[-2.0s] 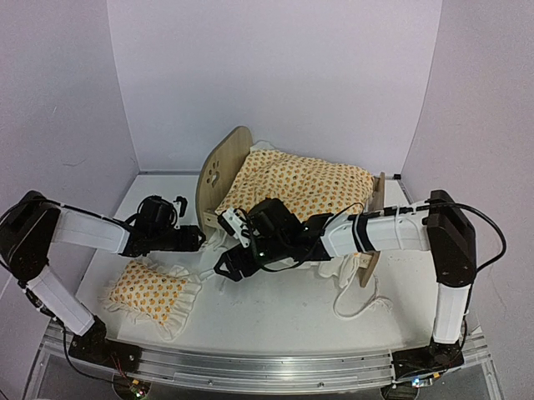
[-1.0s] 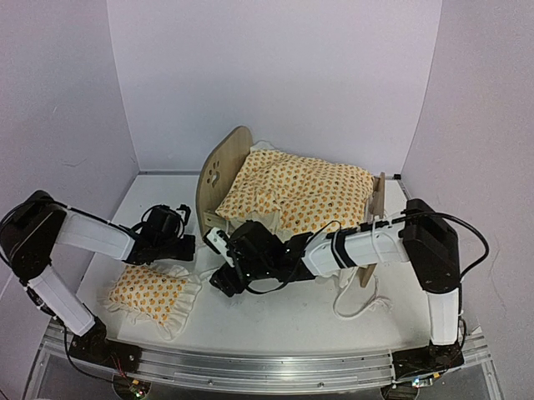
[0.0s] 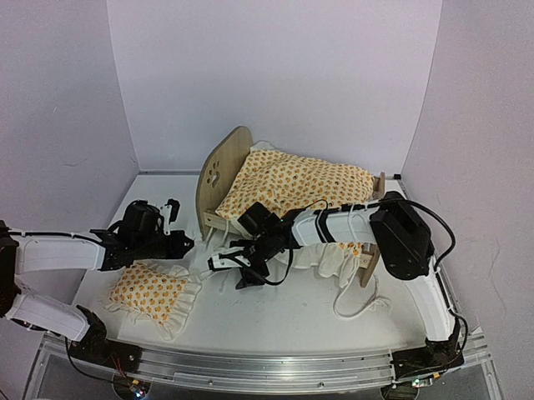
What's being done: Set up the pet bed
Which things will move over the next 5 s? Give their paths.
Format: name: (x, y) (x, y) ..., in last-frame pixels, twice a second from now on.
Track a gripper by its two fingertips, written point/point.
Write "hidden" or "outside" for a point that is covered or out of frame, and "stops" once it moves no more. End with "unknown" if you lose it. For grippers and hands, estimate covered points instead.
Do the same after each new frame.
white tie cord: (213, 258) (210, 256) (208, 256) (209, 250) (204, 231) (200, 220) (196, 214) (194, 224) (198, 237) (193, 236) (191, 234)
robot's left gripper: (192, 244)/(192, 244) (187, 247)/(188, 247) (187, 247)/(188, 247) (193, 254)/(194, 254) (193, 265)/(194, 265) (194, 261)/(194, 261) (188, 240)/(189, 240) (195, 253)/(196, 253) (196, 233)/(196, 233) (187, 218)/(187, 218) (184, 215)/(184, 215)
robot's right gripper: (238, 288)/(231, 262) (223, 284)/(217, 266) (218, 279)/(218, 279) (224, 265)/(224, 265) (200, 190)/(200, 190) (185, 188)/(185, 188) (178, 163)/(178, 163) (168, 176)/(168, 176) (201, 208)/(219, 200) (199, 252)/(214, 246) (202, 264)/(222, 260)

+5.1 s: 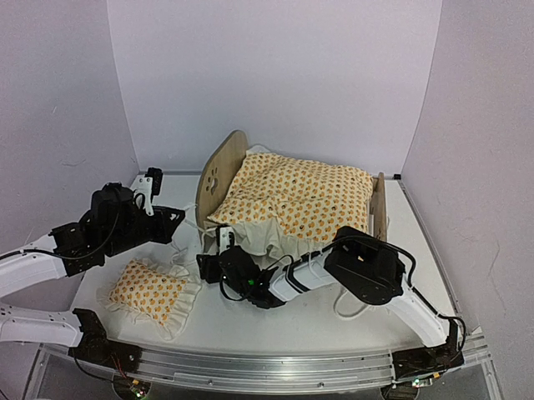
white tie cord: (190, 234) (190, 234) (199, 248) (206, 256) (211, 262) stops
robot's left gripper: (182, 214)/(183, 214) (182, 215)/(183, 215) (182, 222)/(183, 222) (183, 268)/(183, 268) (181, 243)/(200, 241) (202, 262)/(212, 259) (211, 255)/(219, 256) (218, 252)/(219, 252) (218, 249)/(218, 249) stops
robot's right gripper: (199, 258)/(217, 256) (200, 249)/(206, 249) (218, 257)/(219, 257) (225, 249)/(227, 248) (222, 259)/(222, 259) (217, 245)/(217, 244) (211, 241)/(212, 241) (210, 241)/(214, 241) (222, 252)/(233, 248) (215, 257)/(220, 255) (219, 257)/(224, 255)

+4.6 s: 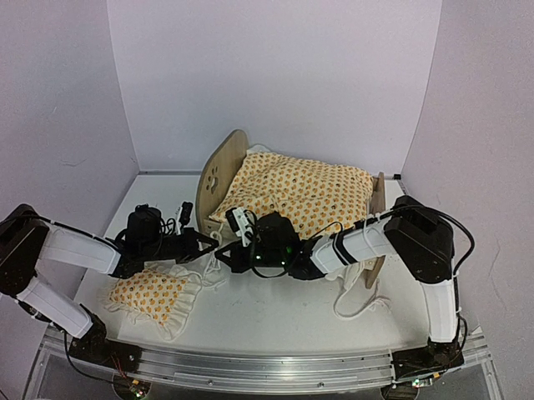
white tie cord: (213, 259) (213, 260) (213, 261) (216, 263) (222, 267) (223, 266) (224, 260) (224, 256) (222, 255) (221, 251) (220, 250)
robot's left gripper: (217, 244)/(217, 243) (216, 247)/(217, 246) (217, 245)/(217, 244) (210, 245)/(217, 241) (214, 230)/(225, 230) (218, 230)/(228, 232) (222, 227)/(222, 227) (216, 227)/(216, 227) (218, 229)/(219, 229) (192, 222)/(204, 221) (200, 227)/(203, 227)
robot's right gripper: (217, 254)/(218, 254) (217, 258)/(224, 255) (216, 256)/(219, 254) (226, 254)/(226, 254) (238, 261)/(238, 261) (236, 256)/(236, 256) (231, 237)/(231, 237) (228, 230)/(228, 230) (215, 226)/(216, 226) stops

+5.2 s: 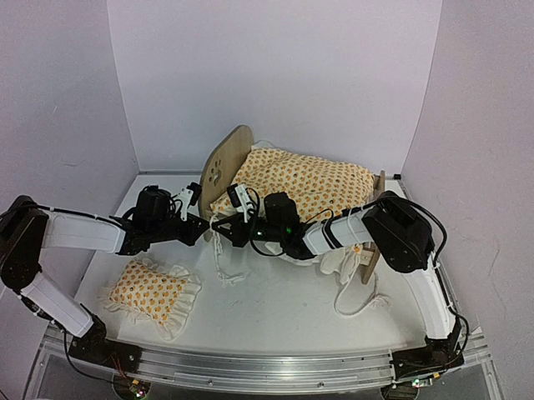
white tie cord: (220, 250) (224, 248) (226, 246) (226, 245) (226, 245) (226, 244) stops
white tie cord: (357, 291) (358, 286) (359, 283) stops
robot's left gripper: (206, 224)/(209, 225) (208, 220)/(212, 222) (209, 213)/(213, 216) (209, 215)/(214, 218) (211, 211)/(221, 218) (212, 210)/(220, 219) (220, 207)/(226, 218) (211, 210)/(218, 217) (214, 210)/(220, 219) (219, 212)/(222, 223) (222, 223)/(222, 225)
robot's right gripper: (215, 226)/(215, 225) (221, 221)/(222, 221) (228, 222)/(228, 222) (226, 212)/(226, 212) (223, 216)/(223, 216) (222, 218)/(222, 218) (216, 229)/(217, 229) (225, 218)/(225, 217) (220, 216)/(221, 215) (219, 219)/(219, 219) (218, 223)/(218, 222)

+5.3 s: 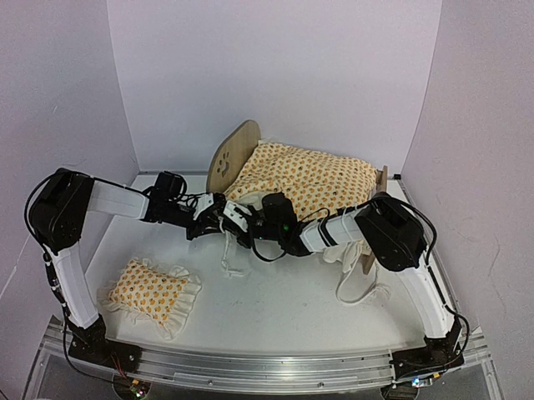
white tie cord: (229, 242) (228, 241) (229, 239) (229, 239) (229, 239) (230, 239) (228, 242) (223, 248) (220, 247) (216, 245) (217, 244)
robot's left gripper: (222, 225)/(222, 228) (213, 213)/(213, 213) (209, 204)/(214, 209) (207, 227)/(215, 229) (219, 246)/(230, 247) (222, 254)/(233, 257) (218, 268)/(218, 268) (217, 267)/(217, 267) (213, 259)/(214, 259) (206, 255)/(207, 255) (205, 258)/(206, 258)
robot's right gripper: (220, 227)/(221, 223) (227, 220)/(227, 220) (229, 235)/(241, 227) (232, 238)/(248, 235) (240, 255)/(261, 249) (245, 255)/(266, 248) (240, 251)/(262, 244) (233, 249)/(255, 242) (221, 246)/(240, 231) (227, 246)/(244, 235) (236, 236)/(236, 236)

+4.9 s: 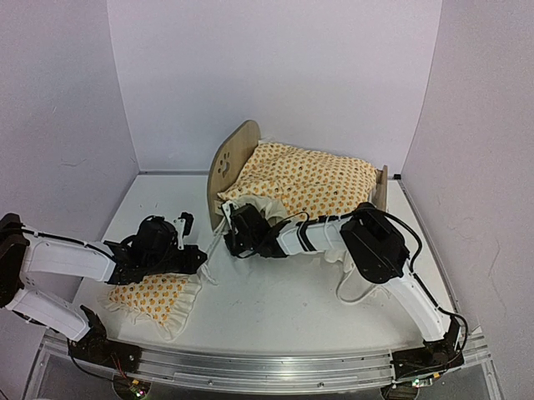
wooden pet bed frame: (295, 198) (295, 198) (295, 198) (292, 201) (289, 208) stops
large orange-patterned ruffled mattress: (304, 193) (304, 193) (304, 193) (301, 195) (297, 201) stops
white tie cord: (215, 244) (220, 243) (220, 243) (222, 244) (225, 248) (226, 249) (227, 249) (227, 249) (221, 247) (216, 248) (211, 248)
robot's left gripper: (205, 257)/(205, 257) (195, 255)/(209, 254) (201, 187)/(222, 186) (212, 184)/(215, 184) (199, 203)/(212, 205) (201, 243)/(211, 244) (219, 237)/(229, 238) (224, 234)/(225, 234) (220, 227)/(220, 227) (219, 226)/(219, 226) (191, 223)/(202, 218)
robot's right gripper: (233, 236)/(234, 236) (240, 227)/(240, 227) (237, 226)/(237, 225) (237, 222)/(237, 222) (241, 232)/(241, 232) (240, 242)/(240, 242) (240, 241)/(240, 241) (241, 242)/(242, 242) (229, 228)/(229, 228) (215, 230)/(215, 230) (210, 237)/(210, 237)

